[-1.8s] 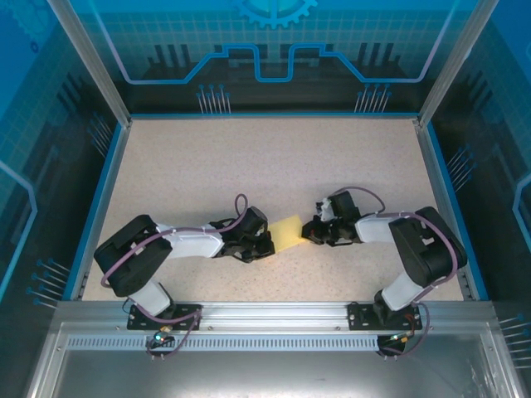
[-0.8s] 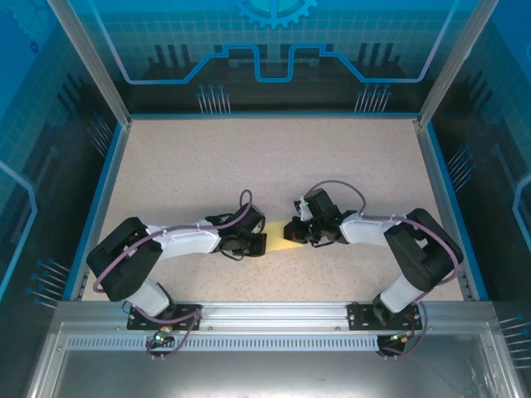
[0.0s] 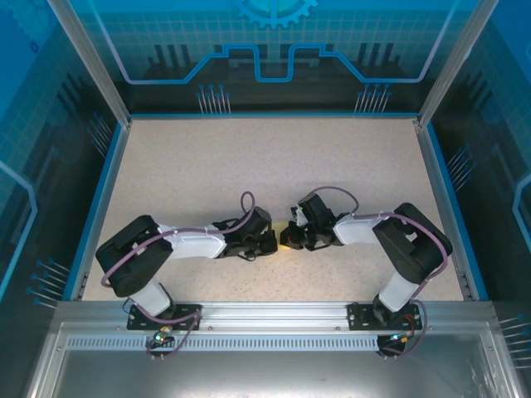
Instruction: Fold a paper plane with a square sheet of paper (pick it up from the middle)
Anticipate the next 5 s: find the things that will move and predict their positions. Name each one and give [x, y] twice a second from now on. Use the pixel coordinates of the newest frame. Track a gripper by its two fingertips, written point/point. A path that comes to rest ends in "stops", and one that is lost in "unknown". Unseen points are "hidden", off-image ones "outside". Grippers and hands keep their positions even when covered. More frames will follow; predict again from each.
yellow sheet of paper: [271, 236] [271, 236] [271, 236] [272, 236] [272, 236] [271, 236] [271, 236] [273, 235] [274, 236] [279, 239] [284, 242]
robot's left gripper: [274, 247]/[274, 247] [269, 248]/[269, 248] [248, 247]/[248, 247] [229, 249]/[229, 249] [258, 245]/[258, 245] [258, 246]/[258, 246] [242, 249]/[242, 249] [228, 237]/[232, 235] [201, 235]/[214, 224] [195, 239]/[215, 225] [200, 241]/[222, 226]
robot's right gripper: [280, 243]/[280, 243] [281, 243]/[281, 243] [282, 244]/[282, 244] [282, 243]/[282, 243] [283, 242]/[283, 242] [282, 242]/[282, 242] [282, 242]/[282, 242] [284, 236]/[287, 237] [240, 228]/[244, 227] [242, 236]/[245, 235] [264, 251]/[274, 246]

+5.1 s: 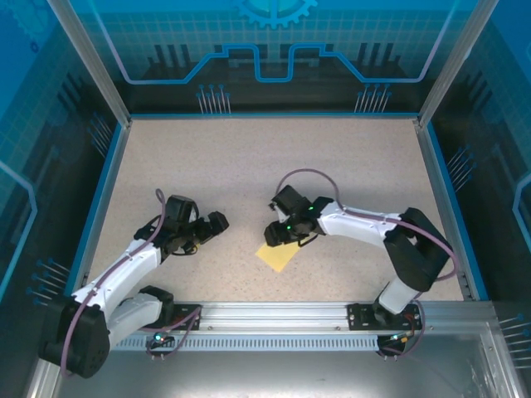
yellow sheet of paper: [285, 242] [285, 242] [279, 239] [275, 237] stops
robot's left gripper: [202, 240]/[224, 225] [219, 244]/[241, 233] [235, 250]/[256, 239] [242, 254]/[261, 243] [245, 261]/[264, 251] [250, 260]/[266, 252] [254, 256]/[270, 248] [253, 256]/[270, 248] [259, 257]/[276, 251] [251, 257]/[271, 251] [252, 258]/[273, 252]
robot's right gripper: [270, 241]/[283, 237] [285, 230]/[299, 230] [270, 220]/[282, 221] [272, 217]/[284, 217] [271, 221]/[283, 222] stops

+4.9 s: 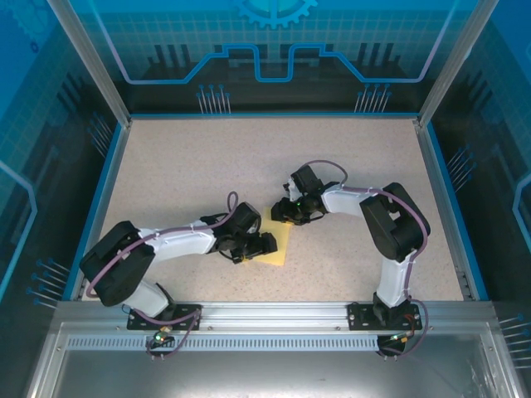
robot's left gripper: [252, 257]/[273, 251] [259, 256]/[276, 252] [262, 247]/[277, 244] [262, 248]/[274, 244] [261, 248]/[271, 245] [261, 251]/[270, 248] [230, 243]/[245, 234] [201, 245]/[220, 228] stops
robot's right gripper: [273, 220]/[283, 223] [274, 221]/[283, 223] [273, 220]/[283, 222] [273, 221]/[283, 223] [273, 221]/[283, 223] [273, 221]/[283, 223] [258, 229]/[275, 223] [258, 255]/[278, 240] [257, 262]/[277, 248] [259, 260]/[279, 248] [260, 258]/[279, 248]

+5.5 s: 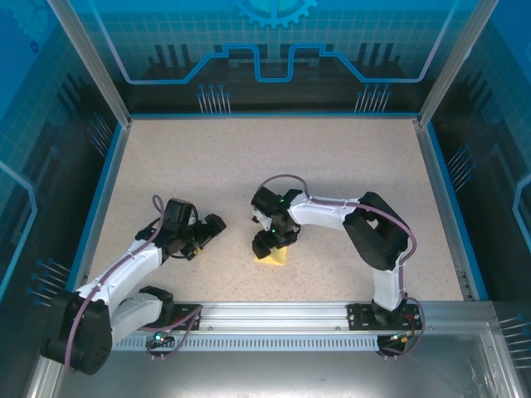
robot's left gripper: [202, 246]/[222, 229] [237, 242]/[245, 235] [257, 250]/[259, 248] [259, 252]/[259, 252] [258, 252]/[258, 252] [257, 252]/[257, 252] [261, 246]/[263, 245] [265, 246]/[266, 245] stops
robot's right gripper: [262, 256]/[279, 248] [264, 253]/[278, 248] [264, 253]/[278, 248] [262, 252]/[275, 247] [266, 230]/[277, 227] [273, 232]/[278, 231] [274, 233]/[279, 232] [274, 233]/[279, 232] [273, 228]/[280, 228] [273, 240]/[281, 239] [274, 246]/[278, 246]

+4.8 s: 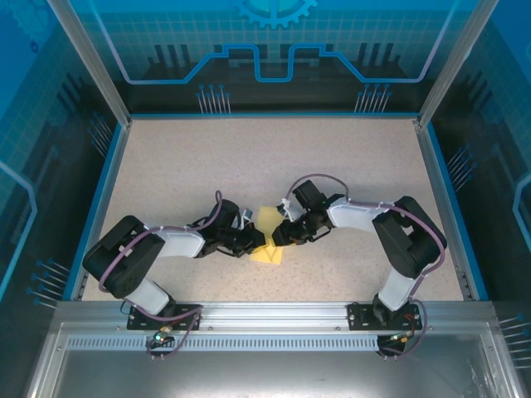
robot's left gripper: [267, 245]/[267, 245] [267, 245]/[267, 245] [271, 241]/[272, 240] [274, 237]/[275, 237] [273, 240]/[274, 240] [273, 240]/[274, 240] [273, 240]/[274, 240] [272, 242]/[272, 241] stops
robot's right gripper: [273, 245]/[280, 245] [278, 244]/[279, 244] [281, 242]/[282, 242] stops

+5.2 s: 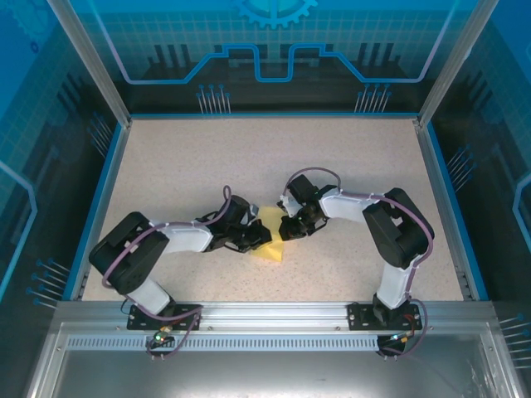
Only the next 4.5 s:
robot's left gripper: [271, 241]/[271, 241] [268, 243]/[269, 242] [268, 240]/[268, 240] [266, 242]/[267, 242] [267, 242]/[267, 242] [267, 242]/[268, 242] [266, 236]/[267, 235] [261, 237]/[262, 237] [253, 229]/[254, 229] [267, 229]/[268, 229]

